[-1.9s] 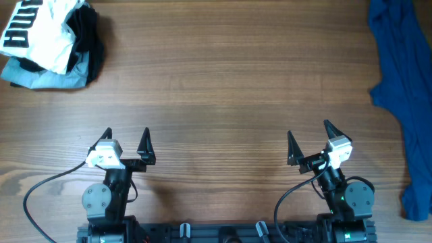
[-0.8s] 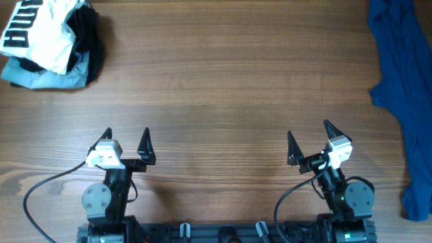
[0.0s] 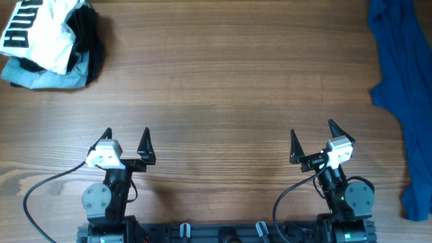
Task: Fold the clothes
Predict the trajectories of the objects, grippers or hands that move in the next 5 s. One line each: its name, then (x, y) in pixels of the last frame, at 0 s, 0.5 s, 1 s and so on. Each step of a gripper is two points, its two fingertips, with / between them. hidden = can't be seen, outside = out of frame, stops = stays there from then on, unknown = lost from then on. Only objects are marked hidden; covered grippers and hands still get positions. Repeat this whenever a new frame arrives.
blue T-shirt: (407, 98) (407, 98) (407, 98) (407, 98) (407, 98) (407, 98) (407, 98) (406, 98) (402, 98) (398, 98) (316, 95)
robot's left gripper: (111, 129)/(146, 129) (111, 129)/(146, 129) (116, 126)/(150, 129) (110, 116)/(146, 119) (108, 100)/(144, 94) (119, 102)/(150, 94) (119, 98)/(151, 91) (119, 98)/(151, 91) (119, 98)/(151, 91) (130, 86)/(136, 85) (95, 90)/(99, 88)
robot's right gripper: (293, 130)/(329, 120) (293, 130)/(329, 120) (299, 125)/(339, 114) (300, 110)/(342, 97) (281, 61)/(315, 49) (291, 60)/(325, 58) (368, 82)/(389, 93) (370, 98)/(381, 104) (374, 97)/(378, 99) (322, 76)/(322, 76) (208, 112)/(208, 111)

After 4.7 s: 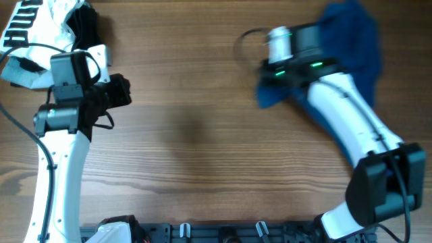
blue T-shirt: (344, 89) (298, 99) (263, 107) (263, 107) (265, 106) (266, 105) (266, 105) (266, 105) (264, 105) (256, 109) (248, 111)
robot's left gripper: (122, 84)/(128, 83) (102, 90)/(104, 89) (140, 96)/(156, 93) (175, 85)/(192, 86) (225, 80)/(238, 81) (226, 86)/(244, 88) (231, 88)/(248, 93) (241, 80)/(253, 85) (232, 72)/(232, 72) (179, 35)/(179, 35) (156, 27)/(156, 27)
robot's right gripper: (254, 74)/(255, 74) (242, 62)/(243, 62) (241, 63)/(242, 63) (240, 65)/(241, 64) (250, 49)/(250, 49) (256, 44)/(257, 44) (256, 44)/(257, 44) (256, 44)/(256, 44) (259, 43)/(263, 43) (268, 77)/(283, 74) (246, 127)/(264, 116)

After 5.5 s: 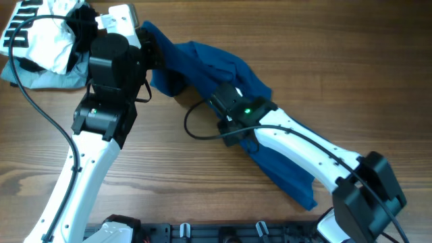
blue T-shirt: (238, 107) (227, 105) (224, 106) (221, 106) (223, 98) (225, 79) (196, 133) (199, 165) (223, 106) (238, 85) (239, 88)
robot's left gripper: (148, 27)/(148, 27) (111, 30)/(111, 30) (103, 33)/(103, 33) (93, 39)/(93, 39) (91, 39)/(91, 39) (26, 54)/(27, 54) outside outside (63, 1)/(63, 1) outside (144, 5)/(144, 5)
robot's right gripper: (232, 132)/(252, 123) (271, 111)/(291, 109) (281, 124)/(293, 123) (284, 140)/(292, 139) (289, 120)/(290, 120) (409, 20)/(410, 20) outside outside (362, 26)/(363, 26) (333, 5)/(334, 5) (344, 17)/(344, 17)

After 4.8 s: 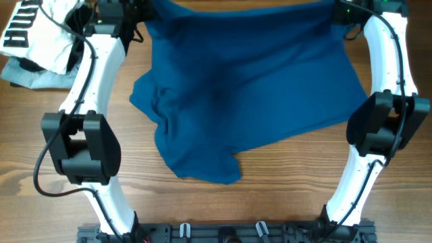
blue T-shirt: (239, 86) (239, 92) (245, 74) (247, 74) (250, 74) (251, 74) (208, 67) (218, 107) (240, 88) (243, 85) (241, 94)
robot's left gripper: outside (146, 26)/(146, 26) outside outside outside (115, 3)/(116, 2) outside outside (90, 3)/(90, 3) (135, 7)/(135, 7) (138, 64)/(138, 64)
robot's right gripper: (340, 13)/(345, 13) (343, 34)/(343, 34) outside outside (393, 17)/(394, 17) (359, 17)/(359, 17) outside outside (373, 15)/(374, 15) (356, 12)/(356, 12) (354, 42)/(354, 43)

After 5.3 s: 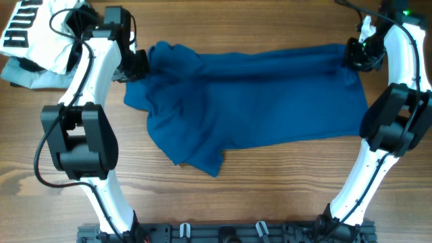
robot's left gripper: (137, 77)/(142, 76) (116, 89)/(146, 82) (88, 77)/(126, 64) (152, 138)/(185, 130) (175, 165)/(189, 160) (176, 135)/(176, 135) (159, 152)/(180, 142) (176, 150)/(185, 147) (162, 146)/(162, 146) (164, 136)/(164, 136) (162, 137)/(162, 137)
robot's right gripper: (342, 65)/(351, 67) (344, 79)/(365, 86) (375, 50)/(406, 60) (373, 64)/(404, 74) (357, 61)/(388, 68) (358, 60)/(389, 67) (358, 58)/(390, 65) (350, 63)/(380, 70) (334, 85)/(359, 94) (341, 137)/(353, 151) (344, 149)/(344, 149)

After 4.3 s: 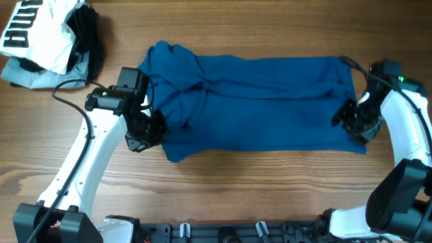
blue T-shirt: (243, 103) (243, 103) (242, 103) (240, 99) (237, 93) (234, 86) (235, 88) (235, 88) (244, 91) (226, 89) (216, 89)
robot's left gripper: (163, 140)/(164, 140) (164, 134)/(164, 134) (165, 148)/(165, 148) (159, 117)/(159, 117) (160, 81)/(160, 81) (157, 62)/(158, 62) (148, 94)/(172, 79) (148, 101)/(173, 86) (118, 111)/(142, 91) (111, 114)/(134, 94) (110, 112)/(134, 92)
robot's right gripper: (334, 127)/(350, 138) (341, 141)/(351, 154) (346, 143)/(346, 143) (352, 119)/(353, 119) (340, 103)/(340, 103) (344, 94)/(344, 94) (339, 86)/(365, 102) (345, 94)/(347, 95) (367, 91)/(368, 91) (292, 80)/(293, 80) (253, 73)/(253, 73)

